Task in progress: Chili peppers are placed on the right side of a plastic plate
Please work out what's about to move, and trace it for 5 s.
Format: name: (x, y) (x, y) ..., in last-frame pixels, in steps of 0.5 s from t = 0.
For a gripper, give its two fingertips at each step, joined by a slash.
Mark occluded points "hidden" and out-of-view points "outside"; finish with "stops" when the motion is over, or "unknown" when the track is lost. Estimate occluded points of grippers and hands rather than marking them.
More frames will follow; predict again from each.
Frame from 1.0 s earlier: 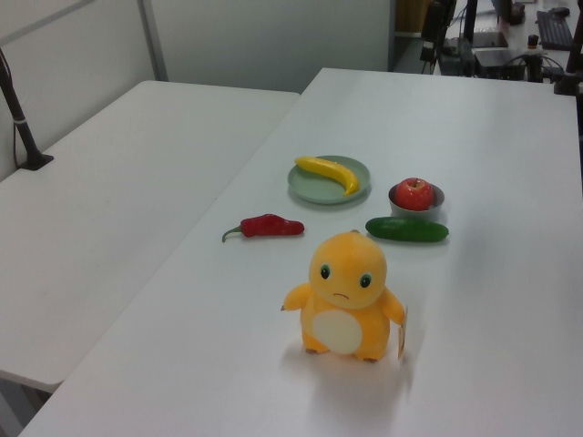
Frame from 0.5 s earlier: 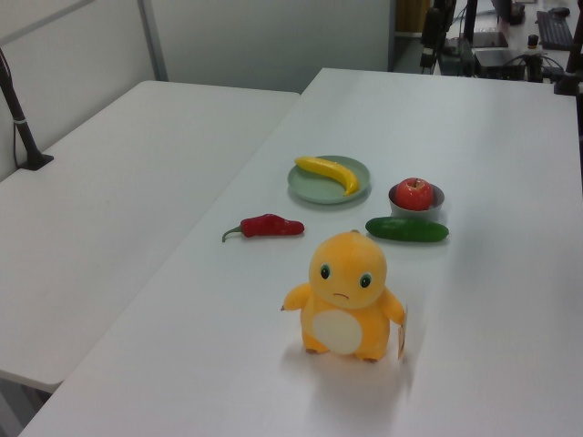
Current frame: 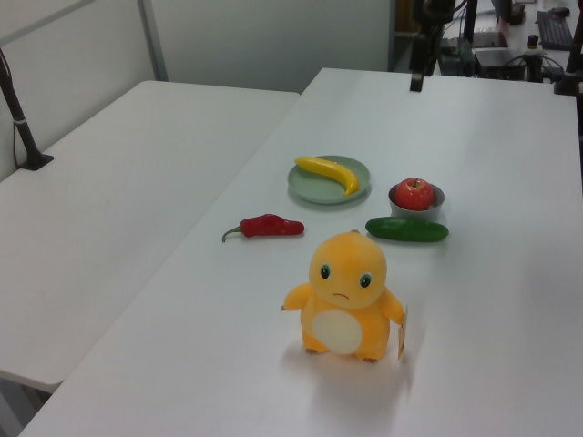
red chili pepper: (268, 227) (268, 227) (268, 227) (268, 227) (268, 227) (268, 227) (267, 224) (267, 220) (269, 165) (303, 112) (339, 106)
gripper: (426, 76)/(416, 90) (365, 110)/(353, 124) (330, 143)/(317, 159) (308, 174)/(294, 192) (294, 193)/(277, 211) (290, 204)/(274, 224) (285, 218)/(278, 228) (283, 218)/(278, 225) (286, 166)/(279, 172) (319, 108)/(312, 113) (358, 103)/(352, 108)

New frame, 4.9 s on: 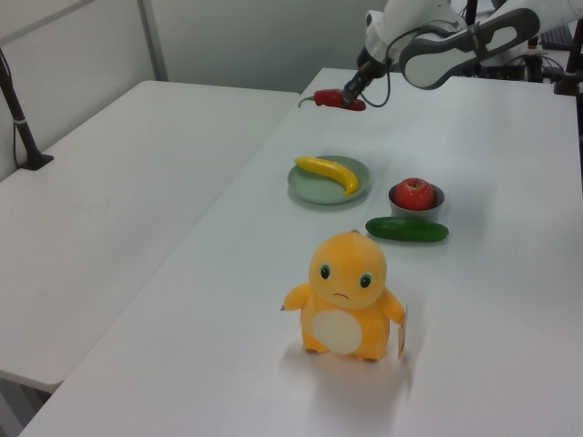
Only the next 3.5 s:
red chili pepper: (336, 100) (349, 130) (356, 145) stops
gripper: (352, 100)/(346, 105) (369, 129)/(365, 135) (371, 140)/(366, 147) (374, 123)/(360, 141) (385, 81)/(367, 98) (442, 42)/(416, 49) (459, 55)/(434, 66) (439, 62)/(426, 76)

